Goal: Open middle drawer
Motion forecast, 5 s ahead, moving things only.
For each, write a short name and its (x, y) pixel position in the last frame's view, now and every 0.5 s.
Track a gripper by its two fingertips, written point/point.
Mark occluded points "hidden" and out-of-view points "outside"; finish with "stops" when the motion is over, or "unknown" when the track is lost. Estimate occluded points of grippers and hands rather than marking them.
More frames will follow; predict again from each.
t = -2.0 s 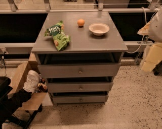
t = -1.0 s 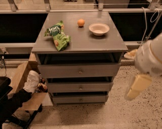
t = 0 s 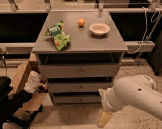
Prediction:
robot gripper: (99, 90)/(100, 126) (98, 88)/(99, 122) (95, 85)/(95, 114) (95, 85)/(95, 111) (96, 84)/(96, 108) (95, 84)/(95, 107) (94, 83)/(94, 105) (94, 83)/(94, 103) (93, 82)/(94, 102) (93, 81)/(93, 101) (92, 81)/(92, 100)

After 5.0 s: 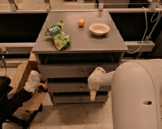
gray wooden drawer with knob: (80, 86) (80, 86) (80, 87) (80, 89) (80, 91) (80, 92) (80, 91) (80, 91) (80, 91) (80, 91) (80, 95)
robot gripper: (92, 81)/(92, 100) (92, 81)/(92, 99) (94, 84)/(94, 98) (97, 89)/(98, 98) (101, 94)/(102, 98) (101, 93)/(102, 100) (102, 92)/(103, 103) (102, 89)/(103, 106) (102, 88)/(102, 107) (102, 95)/(103, 107) (104, 105)/(105, 113)

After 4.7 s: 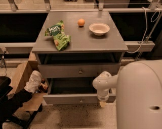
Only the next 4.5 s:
gray wooden drawer with knob: (80, 91) (80, 97) (80, 99) stops
robot gripper: (102, 97)/(103, 107) (105, 109)/(106, 116) (107, 113)/(108, 122) (108, 114)/(108, 125) (107, 113)/(108, 126) (107, 113)/(108, 126) (107, 111)/(108, 127) (107, 108)/(108, 128) stops

